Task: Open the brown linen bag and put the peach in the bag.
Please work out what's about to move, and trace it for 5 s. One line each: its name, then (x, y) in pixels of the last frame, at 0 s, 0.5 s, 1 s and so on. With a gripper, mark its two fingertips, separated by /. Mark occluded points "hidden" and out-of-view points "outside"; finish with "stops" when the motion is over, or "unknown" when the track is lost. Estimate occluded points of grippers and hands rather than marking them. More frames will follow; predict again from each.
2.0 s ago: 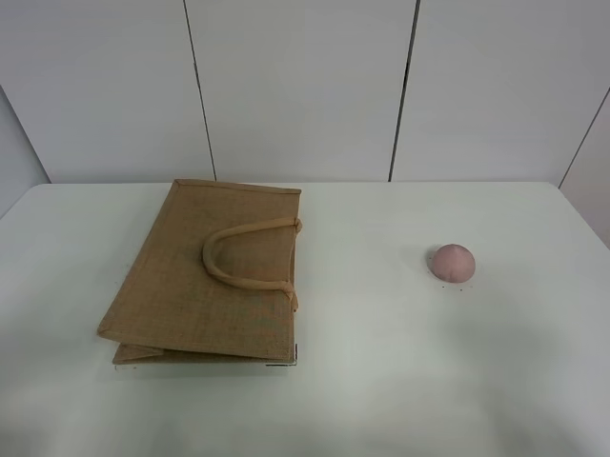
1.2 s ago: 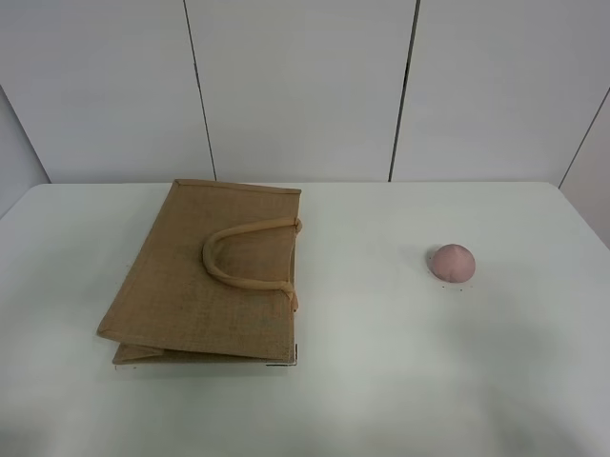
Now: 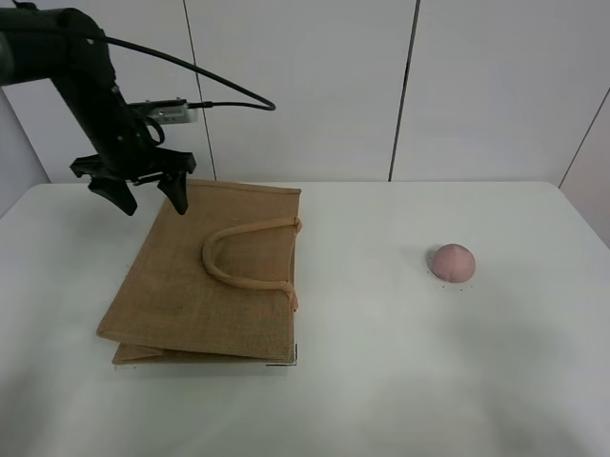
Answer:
brown linen bag: (212, 273) (212, 273) (212, 273) (212, 275) (212, 276) (211, 273) (212, 265) (208, 257) stops
left gripper: (131, 214)/(182, 213) (180, 241)/(228, 240) (187, 257)/(233, 259) (197, 262)/(223, 264) (208, 264)/(214, 265) (200, 208)/(209, 210) (178, 125)/(189, 127) (163, 94)/(175, 96) (153, 71)/(165, 74) stops

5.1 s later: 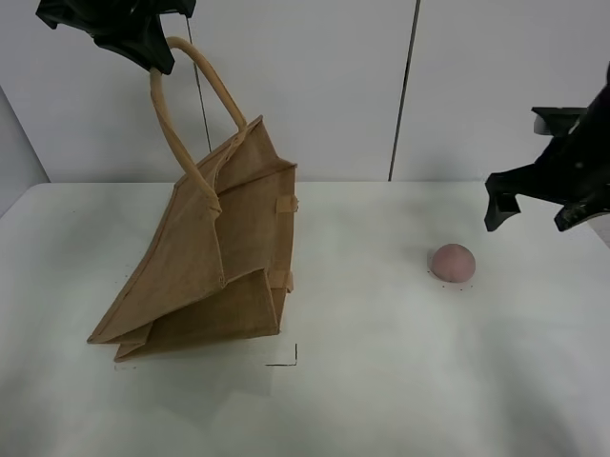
pink peach: (453, 263) (453, 263) (453, 263) (452, 240) (432, 195) (325, 159) (252, 215) (232, 223) hidden hidden (207, 245)
right gripper: (490, 230)/(559, 229) (443, 254)/(502, 252) (426, 267)/(477, 265) (435, 244)/(467, 239) (423, 198)/(442, 189) (316, 162)/(327, 150) (243, 224)/(252, 208) (224, 238)/(228, 217) (216, 251)/(217, 227) (222, 256)/(216, 230) (235, 227)/(229, 208)

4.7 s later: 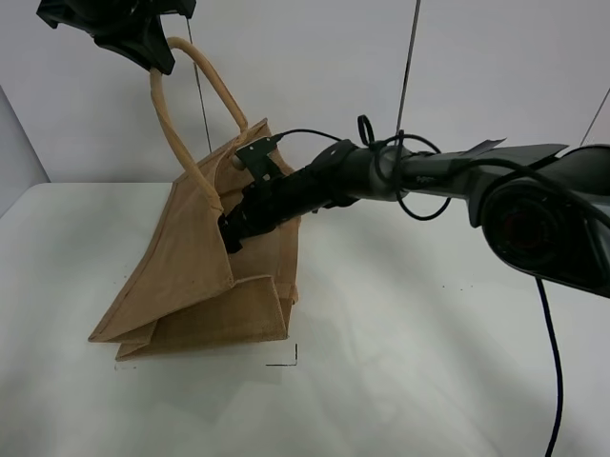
left gripper: (156, 71)/(169, 74) (156, 71)/(169, 74) (156, 71)/(169, 74) (156, 71)/(169, 74) (156, 71)/(169, 74) (156, 71)/(169, 74) (156, 71)/(169, 74) (156, 71)/(169, 74) (156, 71)/(169, 74) (160, 76)/(173, 79) (184, 121)/(195, 123)
right gripper: (230, 252)/(219, 226) (242, 210)/(240, 196) (322, 211)/(343, 203) (402, 213)/(446, 210) (464, 217)/(525, 217) (486, 220)/(555, 221) (550, 326)/(602, 326) outside outside outside outside

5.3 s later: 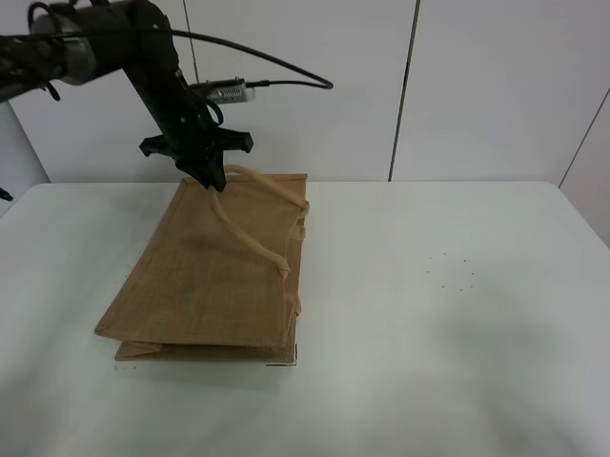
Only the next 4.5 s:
left gripper: (210, 189)/(220, 191) (213, 219)/(233, 221) (195, 194)/(234, 194) (120, 173)/(162, 171) (75, 158)/(122, 157) (5, 140)/(65, 142) outside outside outside outside

